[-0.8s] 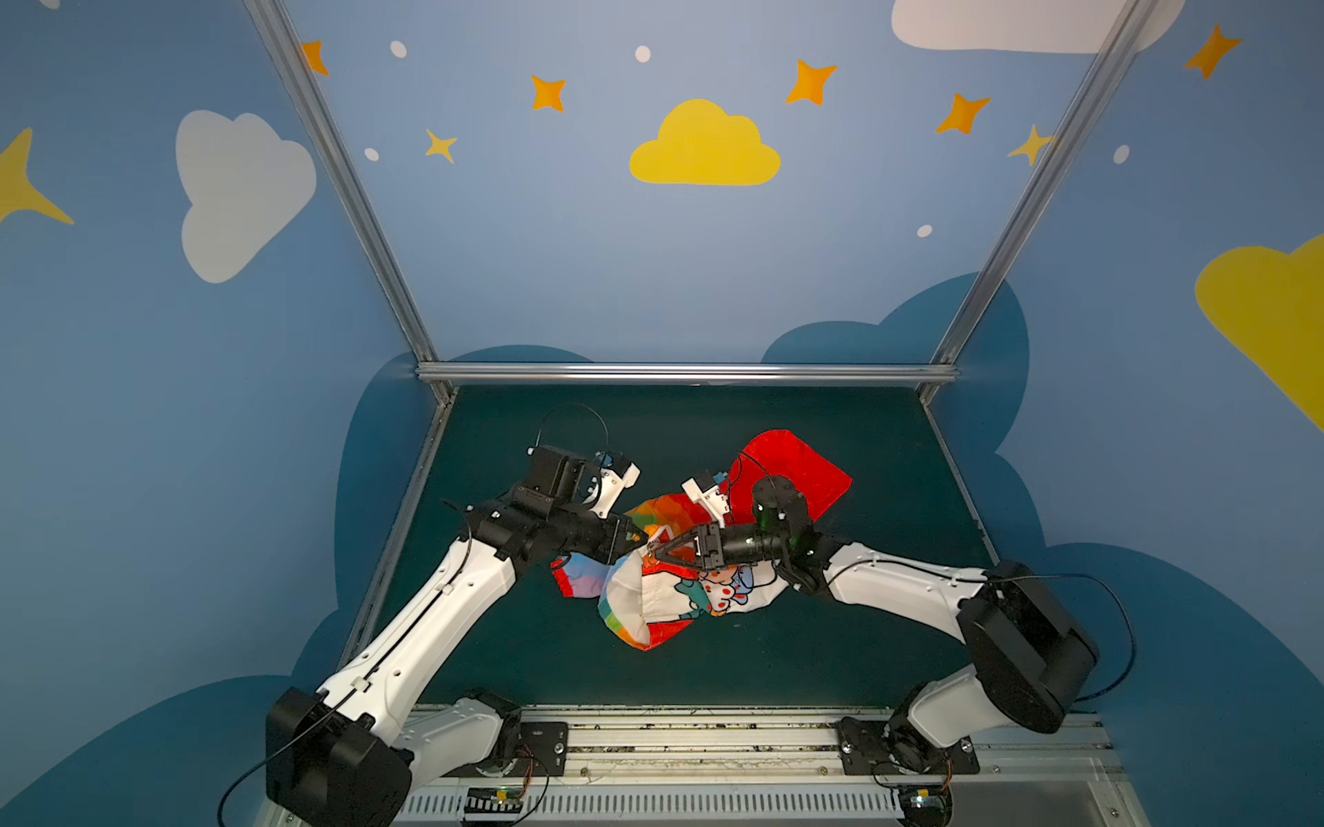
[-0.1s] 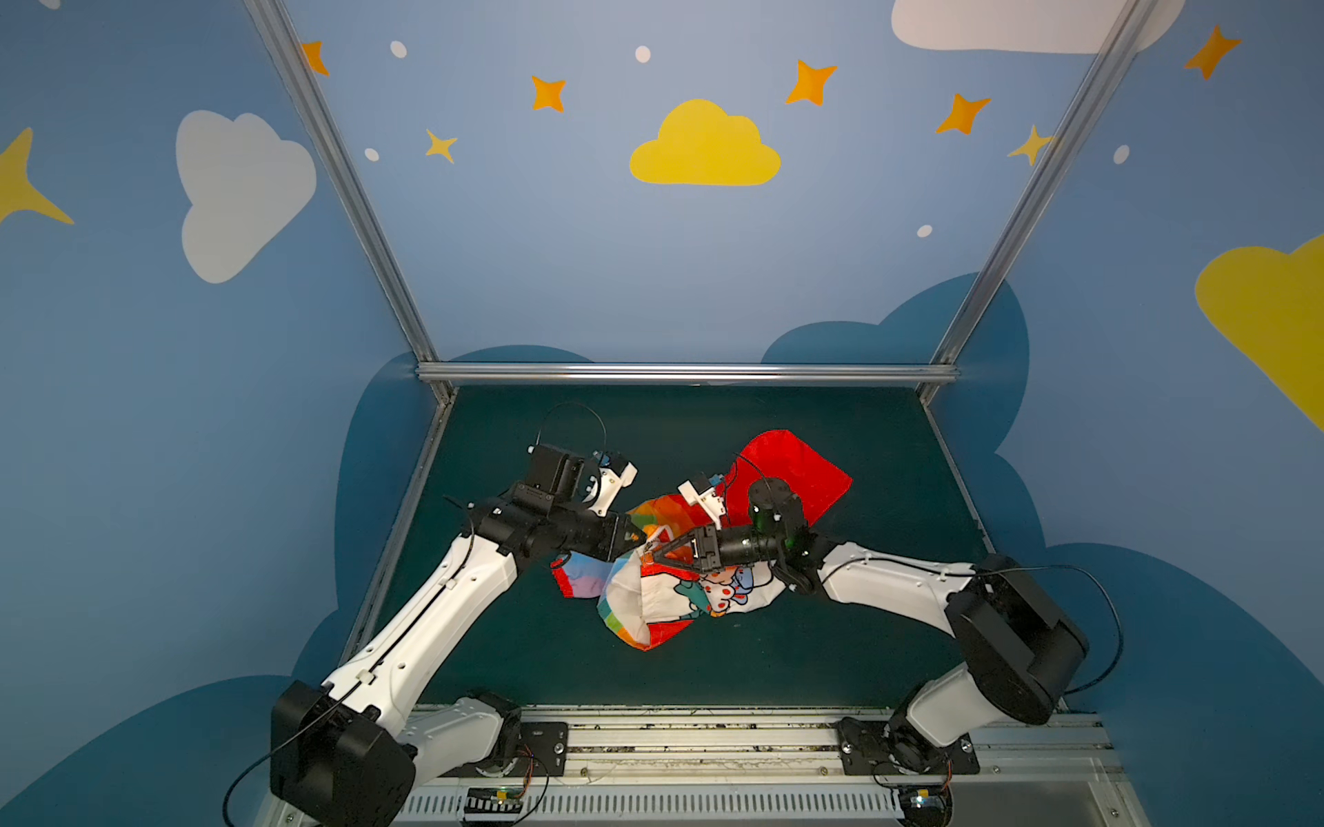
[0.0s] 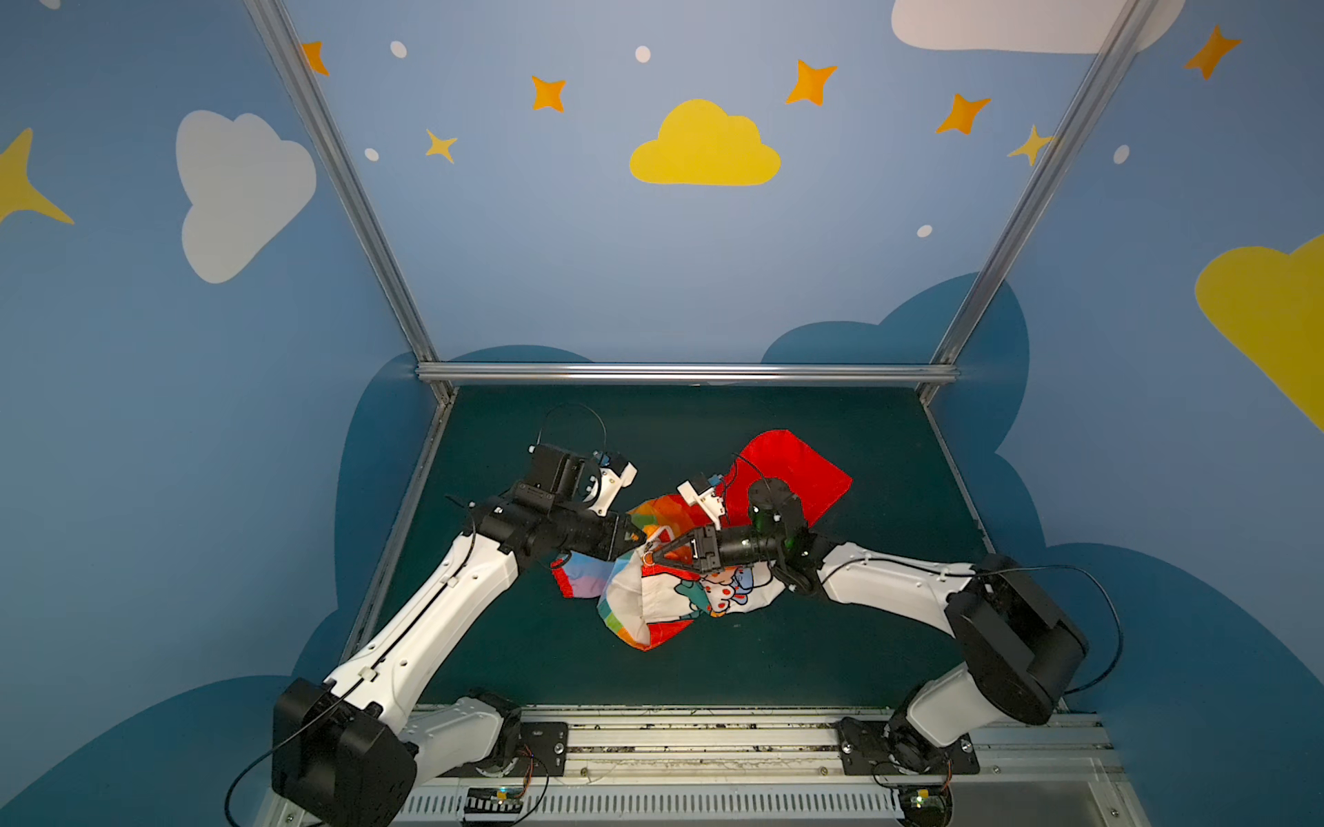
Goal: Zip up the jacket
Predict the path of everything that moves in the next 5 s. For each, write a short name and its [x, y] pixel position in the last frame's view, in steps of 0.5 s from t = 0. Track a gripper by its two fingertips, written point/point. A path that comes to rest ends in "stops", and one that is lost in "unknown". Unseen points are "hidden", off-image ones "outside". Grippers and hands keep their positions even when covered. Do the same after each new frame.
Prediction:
rainbow jacket with red hood: [708, 542] [708, 542] [708, 542] [708, 542] [708, 542] [709, 542] [709, 542] [708, 542] [703, 530] [710, 508] [726, 517]
left gripper: [648, 535]/[645, 542] [648, 534]/[645, 540] [648, 533]/[645, 540] [641, 540]/[639, 546] [641, 544]/[639, 550] [640, 544]/[638, 550] [637, 547]/[635, 553] [632, 556]/[630, 563] [610, 526]/[608, 532] [604, 483]/[601, 489] [617, 548]/[612, 554]
right gripper: [652, 550]/[654, 558] [650, 550]/[652, 558] [648, 547]/[650, 558] [650, 548]/[652, 557] [656, 548]/[658, 554] [655, 540]/[657, 547] [660, 534]/[662, 540] [677, 528]/[681, 534] [730, 492]/[734, 498] [791, 458]/[792, 465] [798, 538]/[799, 545]

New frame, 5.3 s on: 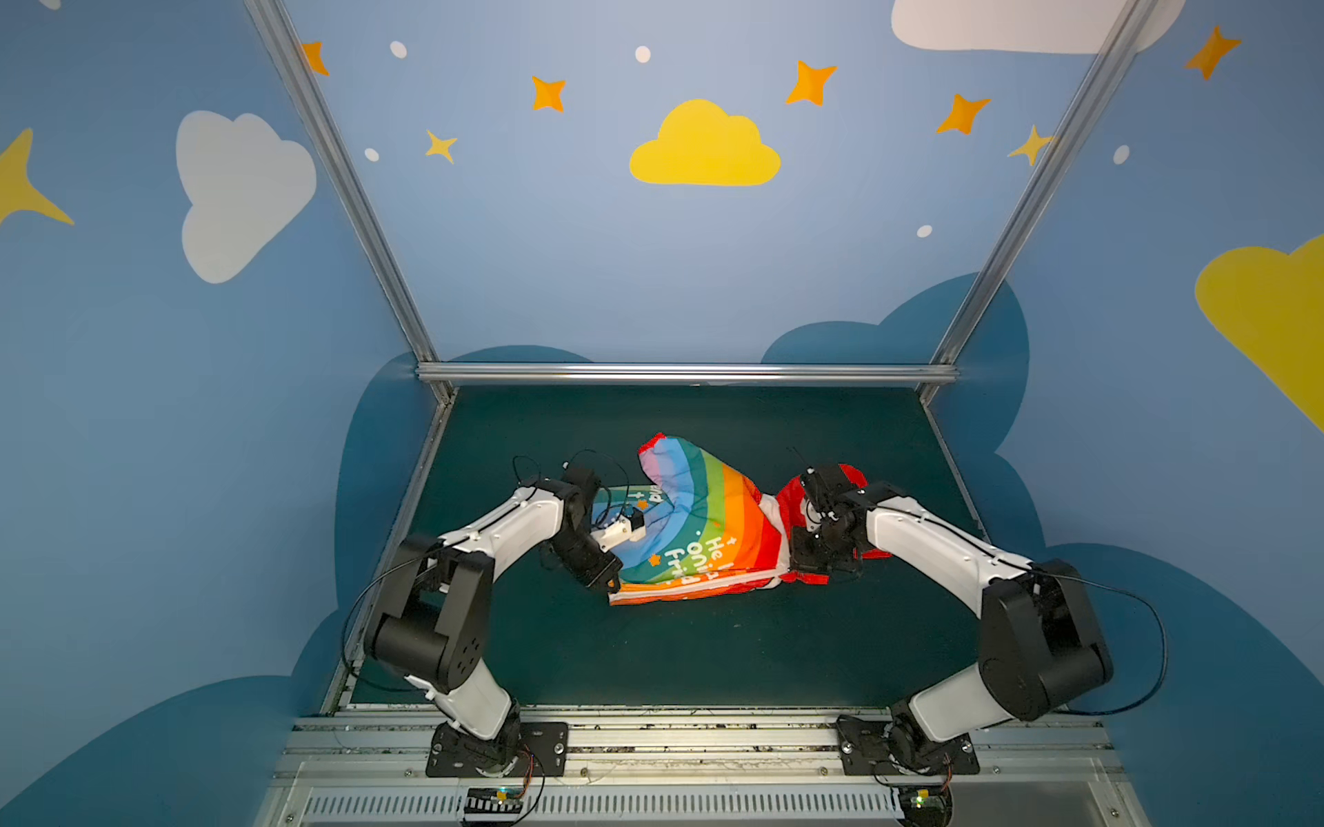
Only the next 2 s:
left gripper: [621, 585]/[614, 591] [625, 558]/[612, 581] [581, 534]/[577, 561] [559, 519]/[559, 548] [560, 512]/[560, 541]
right gripper: [792, 562]/[794, 569] [792, 515]/[792, 550] [819, 518]/[819, 547] [833, 515]/[833, 542] [837, 510]/[837, 537]

